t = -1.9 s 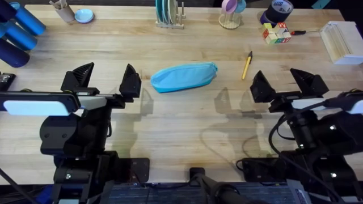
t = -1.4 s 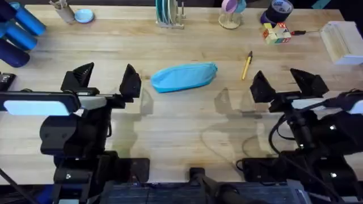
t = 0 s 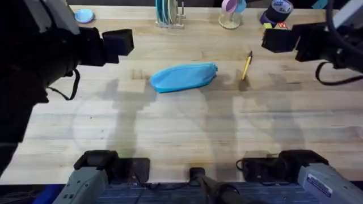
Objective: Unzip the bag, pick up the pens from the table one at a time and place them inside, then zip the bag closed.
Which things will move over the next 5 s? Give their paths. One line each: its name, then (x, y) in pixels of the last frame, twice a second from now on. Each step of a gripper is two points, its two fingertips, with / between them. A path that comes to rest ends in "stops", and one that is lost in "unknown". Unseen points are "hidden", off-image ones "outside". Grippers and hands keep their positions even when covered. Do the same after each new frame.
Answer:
robot's left gripper: (83, 31)/(121, 34) (97, 42)/(132, 49) (134, 52)/(156, 78) (139, 54)/(158, 80) (136, 57)/(153, 82) (146, 63)/(159, 84) (150, 67)/(162, 86) (152, 67)/(162, 82) (158, 76)/(158, 76) stops
robot's right gripper: (268, 33)/(302, 30) (262, 35)/(293, 31) (262, 33)/(293, 29) (262, 32)/(294, 28) (262, 32)/(294, 28) (262, 32)/(294, 28) (262, 32)/(294, 28) (262, 32)/(294, 28) (263, 30)/(294, 27) (248, 39)/(273, 35) (229, 51)/(246, 51)

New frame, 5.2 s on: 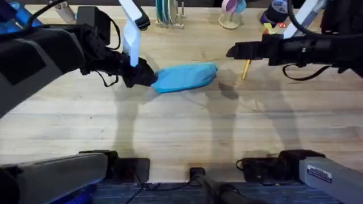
light blue zippered pencil bag: (184, 77) (184, 77) (184, 77) (184, 77) (184, 77) (183, 76) (182, 75) (179, 75) (173, 71) (169, 70) (174, 71)
robot's left gripper: (158, 77)/(158, 77) (158, 77)/(158, 77) (158, 77)/(158, 77) (158, 77)/(158, 77) (158, 77)/(158, 77) (158, 77)/(158, 77) (156, 78)/(156, 78) (155, 78)/(155, 78) (153, 79)/(153, 79) stops
robot's right gripper: (228, 51)/(245, 52) (222, 61)/(238, 66) (215, 61)/(228, 71) (209, 63)/(220, 71) (213, 64)/(215, 65) (214, 63)/(214, 63) (209, 57)/(209, 57) (203, 56)/(203, 56) (183, 52)/(183, 52) (168, 51)/(168, 51) (170, 49)/(175, 45)

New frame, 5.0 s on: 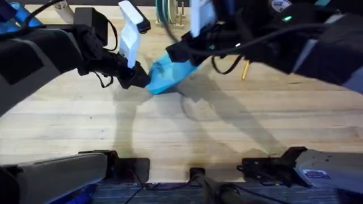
light blue zippered pencil bag: (174, 71) (181, 75) stops
robot's right gripper: (170, 49)/(175, 45) (188, 23)/(215, 12) (191, 34)/(216, 24) (194, 39)/(220, 32) (203, 32)/(232, 31) (200, 32)/(228, 32) (201, 32)/(229, 32) (199, 37)/(226, 37) (195, 51)/(220, 50) (191, 53)/(215, 53) (191, 52)/(214, 52)

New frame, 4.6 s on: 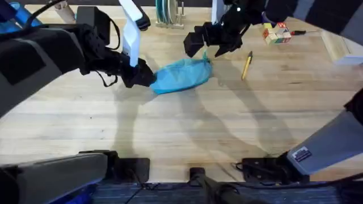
light blue zippered pencil bag: (181, 75) (181, 75) (181, 75) (181, 75) (181, 75) (183, 74) (183, 71) (178, 70) (172, 68) stops
robot's right gripper: (191, 53)/(215, 53) (191, 53)/(214, 52) (190, 55)/(211, 55) (201, 58)/(202, 58) (202, 58)/(202, 58) (203, 56)/(203, 56) (203, 48)/(203, 48) (188, 50)/(188, 50) (170, 47)/(170, 46) (161, 45)/(161, 45) (159, 49)/(160, 47)

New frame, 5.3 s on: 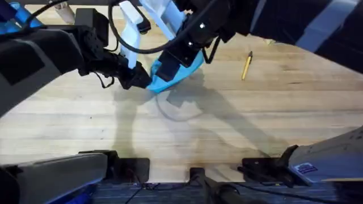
robot's right gripper: (163, 68)/(179, 43) (184, 51)/(204, 22) (210, 32)/(240, 8) (224, 40)/(251, 27) (234, 24)/(257, 13) (233, 27)/(256, 16) (220, 47)/(237, 32) (214, 55)/(228, 41) (209, 59)/(220, 45) (203, 65)/(211, 53) (205, 63)/(208, 60)

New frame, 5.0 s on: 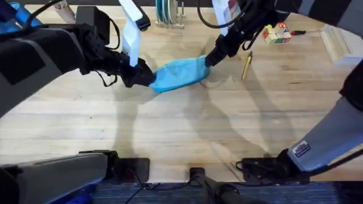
light blue zippered pencil bag: (181, 74) (182, 74) (182, 74) (180, 75) (179, 74) (179, 72) (180, 71) (178, 74) (176, 75) (173, 76) (173, 78)
robot's right gripper: (205, 63)/(208, 60) (207, 63)/(207, 63) (211, 57)/(211, 57) (202, 61)/(202, 61) (197, 60)/(197, 60) (195, 50)/(195, 50) (199, 48)/(199, 48) (195, 55)/(195, 55) (185, 62)/(185, 62) (178, 66)/(178, 66) (179, 64)/(179, 64)

